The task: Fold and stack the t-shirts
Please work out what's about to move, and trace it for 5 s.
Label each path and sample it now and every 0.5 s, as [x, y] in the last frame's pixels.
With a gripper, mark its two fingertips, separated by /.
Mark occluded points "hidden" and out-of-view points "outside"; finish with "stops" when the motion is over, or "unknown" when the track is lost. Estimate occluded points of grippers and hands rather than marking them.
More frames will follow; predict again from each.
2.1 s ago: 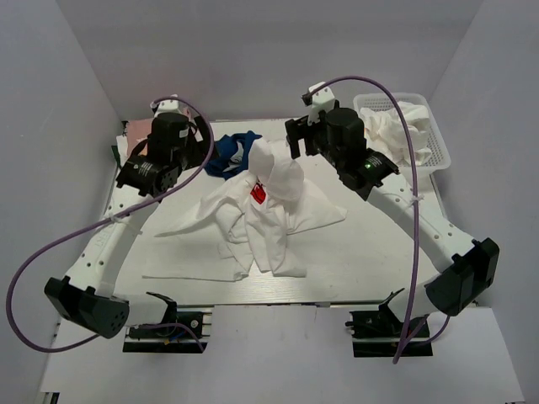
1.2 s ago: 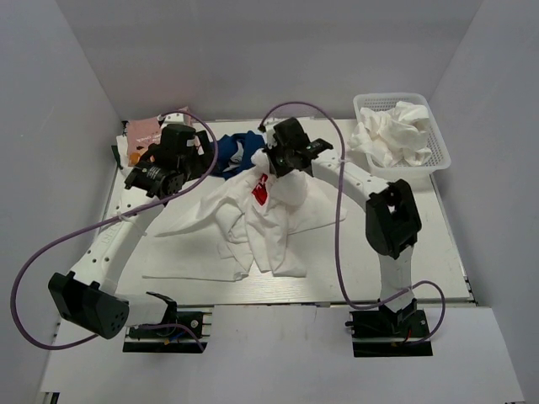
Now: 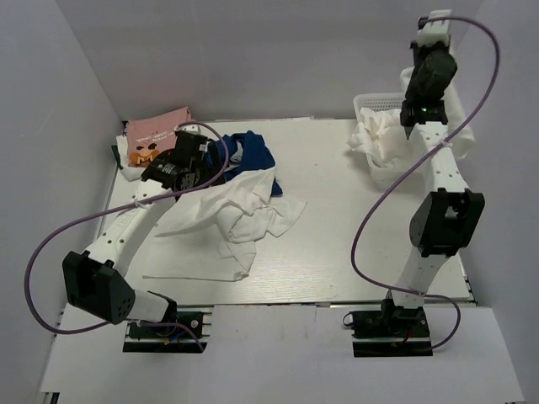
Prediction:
white t-shirt with red print: [440, 114] [419, 139] stops
plain white t-shirt: [221, 227] [221, 227] [221, 227] [221, 227] [228, 215] [260, 164] [361, 85] [396, 114] [398, 125] stops
robot's left gripper: [191, 184]/[220, 178] [198, 191]/[226, 186] [190, 199]/[218, 191] [160, 210]/[190, 197] [155, 212]/[184, 198] [165, 192]/[194, 179] [181, 176]/[209, 166] [194, 171]/[221, 164] [190, 171]/[216, 163] [204, 158]/[228, 154] [219, 157]/[222, 157]
robot's right gripper: [444, 37]/[444, 37] [388, 121]/[413, 121] [288, 119]/[312, 106] [232, 227]/[246, 207] [238, 221]/[238, 221] [297, 107]/[297, 107] [417, 20]/[417, 20] [413, 123]/[413, 123] [347, 99]/[376, 100] [256, 138]/[279, 133] [248, 161]/[258, 159]

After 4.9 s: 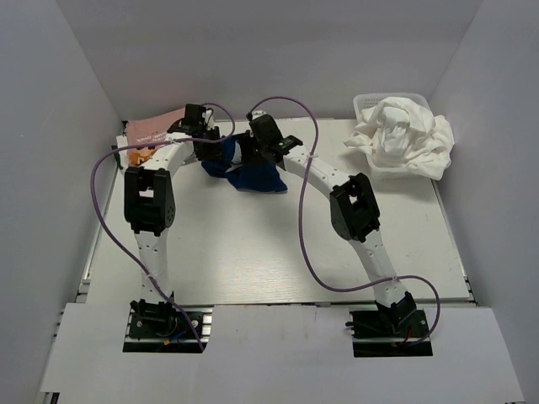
dark blue t-shirt: [246, 162] [248, 157] [250, 139] [252, 139] [284, 226] [282, 227] [282, 227] [282, 227] [283, 227] [282, 227] [283, 200]
robot's left gripper: [215, 159]/[224, 158] [221, 147]/[221, 147] [189, 78]/[189, 78] [180, 76]/[180, 76] [194, 172]/[218, 163] [190, 229]/[214, 217] [200, 231]/[219, 220] [214, 233]/[214, 233] [214, 214]/[214, 214] [212, 202]/[212, 202] [208, 108]/[208, 108]
robot's right gripper: [243, 160]/[258, 157] [272, 150]/[272, 150] [344, 80]/[344, 80] [385, 87]/[385, 87] [336, 158]/[356, 159] [299, 205]/[322, 199] [325, 204]/[351, 204] [341, 206]/[363, 212] [351, 211]/[356, 213] [350, 204]/[350, 204] [371, 123]/[371, 123]

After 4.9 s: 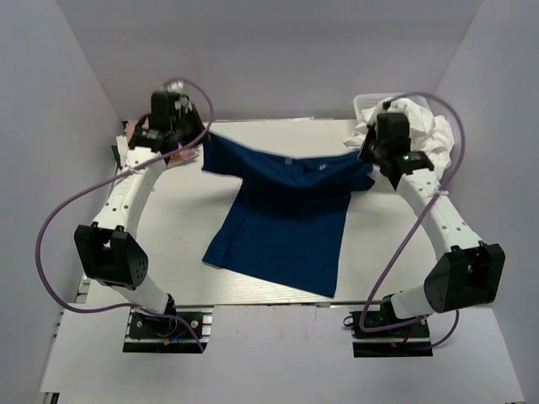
dark blue t-shirt: [283, 212] [282, 150] [273, 135] [280, 183] [279, 236] [279, 236] [278, 237] [271, 215] [268, 205] [270, 206] [276, 210]
robot's left gripper: [211, 136]/[211, 136] [165, 63]/[165, 63] [64, 48]/[64, 48] [175, 51]/[175, 51] [201, 158]/[224, 150] [211, 227]/[234, 220] [200, 235]/[225, 228] [202, 181]/[226, 176] [205, 162]/[229, 157] [195, 217]/[220, 210] [201, 227]/[225, 219]
robot's right gripper: [364, 149]/[364, 149] [414, 70]/[414, 70] [473, 75]/[473, 75] [373, 96]/[373, 96] [336, 159]/[361, 163] [308, 181]/[330, 183] [318, 198]/[340, 205] [326, 235]/[350, 244] [314, 219]/[338, 223] [295, 155]/[316, 160] [305, 160]/[327, 164]

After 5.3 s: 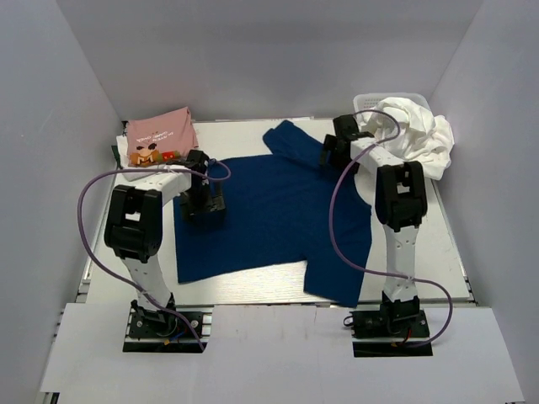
dark blue t-shirt: [279, 212] [285, 214] [285, 214] [285, 214] [285, 214] [285, 213] [285, 210] [285, 207] [282, 196] [280, 188] [280, 186]
robot's left gripper: [197, 225]/[222, 219] [197, 185]/[222, 182] [177, 261]/[203, 247] [179, 281]/[196, 265] [190, 265]/[190, 265] [187, 263]/[187, 263] [187, 250]/[187, 250] [191, 227]/[191, 227] [188, 207]/[188, 207] [193, 194]/[193, 194] [192, 201]/[192, 201]
robot's right gripper: [324, 167]/[346, 173] [331, 168]/[354, 169] [308, 203]/[334, 197] [305, 283]/[329, 269] [317, 313]/[339, 298] [320, 307]/[324, 305] [321, 278]/[321, 278] [324, 237]/[324, 237] [328, 195]/[328, 195] [322, 157]/[337, 154] [328, 197]/[342, 191]

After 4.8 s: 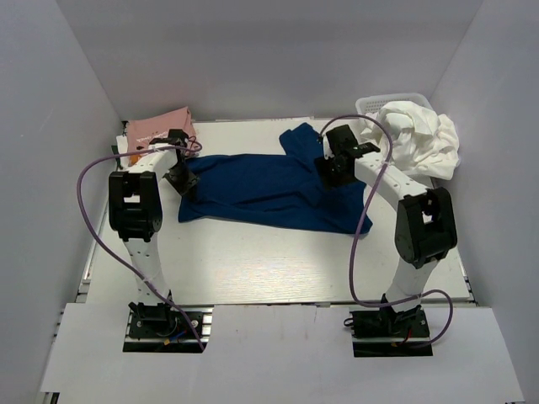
dark blue t-shirt: [280, 186] [280, 186] [280, 186] [281, 187] [282, 187] [286, 185] [286, 185] [286, 185] [286, 186] [286, 194] [286, 198]
robot's left gripper: [193, 199]/[193, 199] [193, 201]/[193, 201] [193, 204]/[193, 204] [192, 204]/[192, 204] [192, 207]/[192, 207] [193, 207]/[193, 207] [189, 207]/[205, 196] [189, 202]/[211, 187] [203, 230]/[225, 217] [194, 251]/[218, 238] [187, 196]/[212, 183]
robot's right gripper: [327, 189]/[343, 184] [329, 194]/[334, 192] [336, 189]/[339, 188] [331, 199]/[344, 194] [338, 202]/[338, 202] [357, 185]/[357, 185] [349, 180]/[361, 177] [338, 185]/[363, 182] [333, 215]/[356, 216] [336, 238]/[361, 242] [312, 179]/[337, 180]

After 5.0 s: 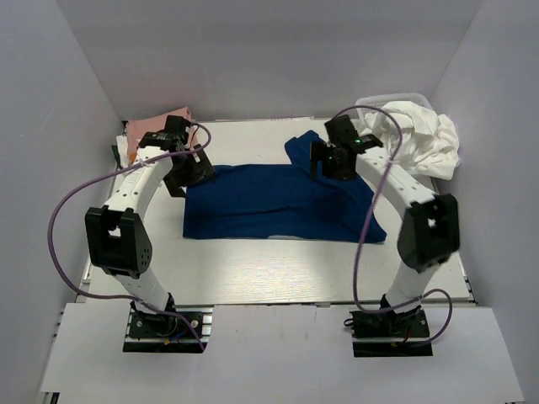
robot's left gripper: [187, 195]/[212, 182] [189, 199]/[213, 188] [189, 199]/[214, 188] [189, 198]/[214, 186] [191, 190]/[215, 178] [187, 175]/[209, 163] [184, 176]/[205, 166] [185, 174]/[199, 167] [193, 170]/[193, 170] [190, 161]/[190, 161] [187, 183]/[187, 183]
robot's right gripper: [312, 178]/[337, 179] [308, 191]/[325, 191] [320, 193]/[320, 193] [309, 174]/[309, 174] [289, 168]/[311, 168] [295, 130]/[318, 132] [305, 138]/[327, 137] [303, 140]/[313, 138] [314, 136]/[314, 136] [334, 139]/[334, 139] [361, 176]/[361, 176]

